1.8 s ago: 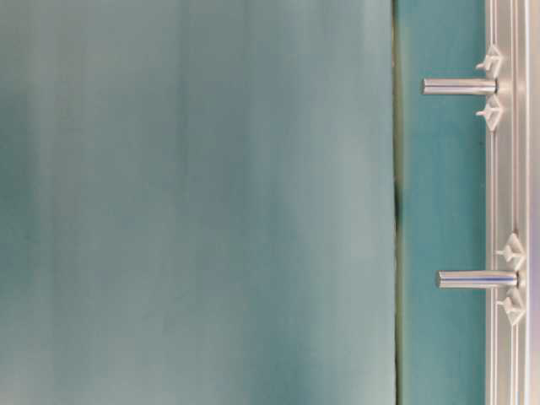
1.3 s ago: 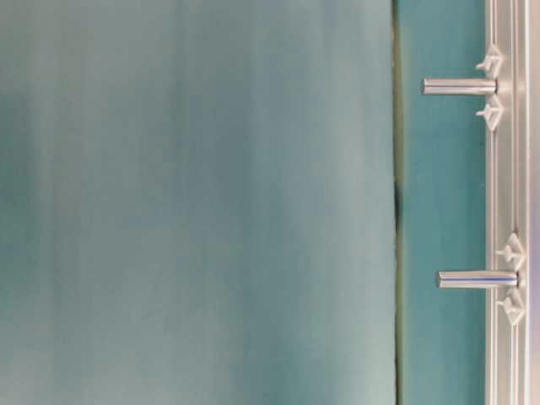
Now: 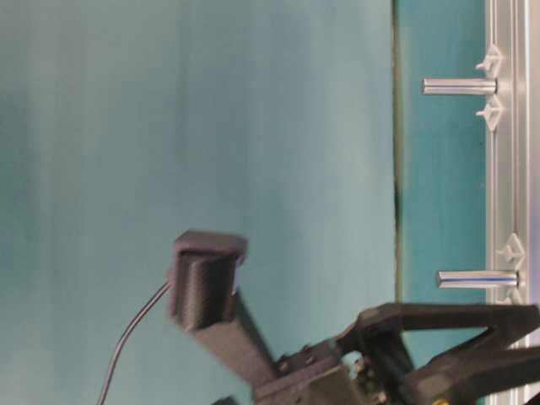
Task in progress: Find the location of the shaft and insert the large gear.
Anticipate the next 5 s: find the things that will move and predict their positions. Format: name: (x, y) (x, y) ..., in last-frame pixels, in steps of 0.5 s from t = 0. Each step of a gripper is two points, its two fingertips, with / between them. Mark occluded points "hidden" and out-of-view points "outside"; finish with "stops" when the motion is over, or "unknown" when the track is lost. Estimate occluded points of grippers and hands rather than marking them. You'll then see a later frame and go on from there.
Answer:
large blue gear: hidden hidden hidden hidden hidden (522, 227) (440, 157) (405, 88) (425, 73) (434, 73) (429, 77)
robot's left gripper: (502, 287)/outside (538, 273)/outside outside outside outside (465, 207)/(520, 217) (312, 149)/(340, 147) (341, 82)/(382, 75) (367, 65)/(412, 57) (378, 108)/(419, 110) (368, 113)/(407, 115)

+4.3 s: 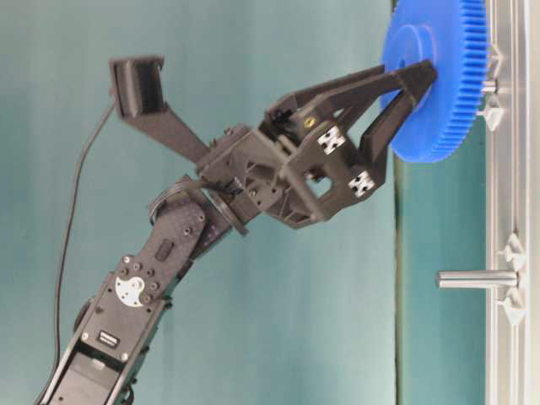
large blue gear: (435, 72) (431, 75) (427, 79) (423, 83) (423, 83) (424, 84) (424, 84) (424, 84) (452, 84) (479, 85) (479, 85)
robot's left gripper: (375, 92)/(418, 89) (376, 110)/(418, 113) (367, 115)/(405, 115) (367, 109)/(404, 104) (374, 117)/(409, 112) (371, 119)/(412, 114) (366, 117)/(410, 110) (360, 98)/(403, 88) (361, 109)/(402, 103) (322, 86)/(358, 75) (292, 93)/(317, 71)

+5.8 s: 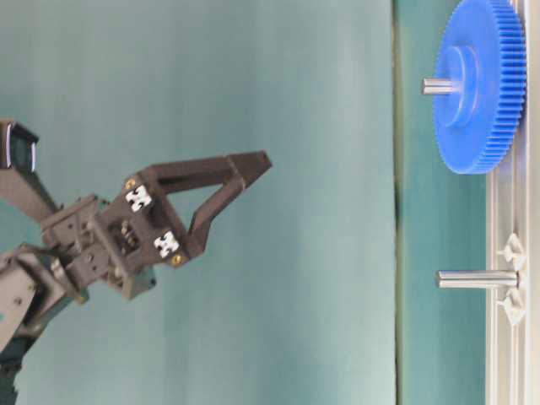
robot's left gripper: (234, 152)/(247, 136) (232, 205)/(243, 201) (216, 259)/(217, 258) (197, 300)/(194, 309) (179, 304)/(170, 316) (167, 322)/(152, 340) (215, 349)/(211, 373) (217, 350)/(214, 375) (218, 351)/(214, 376) stops

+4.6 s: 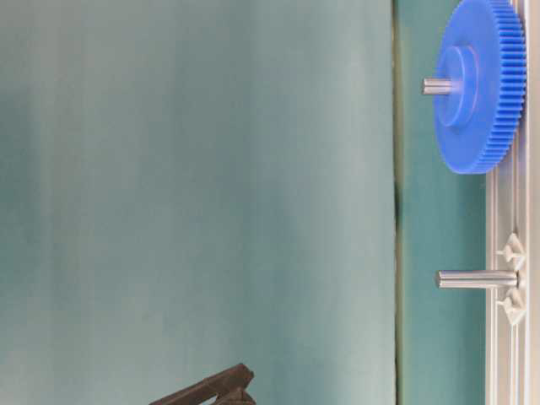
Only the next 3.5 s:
robot's left gripper: (220, 352)/(217, 380) (218, 351)/(215, 379) (211, 346)/(206, 373) (212, 346)/(206, 374) (214, 347)/(206, 374) (211, 345)/(201, 370) (217, 347)/(208, 373) (222, 350)/(215, 377)

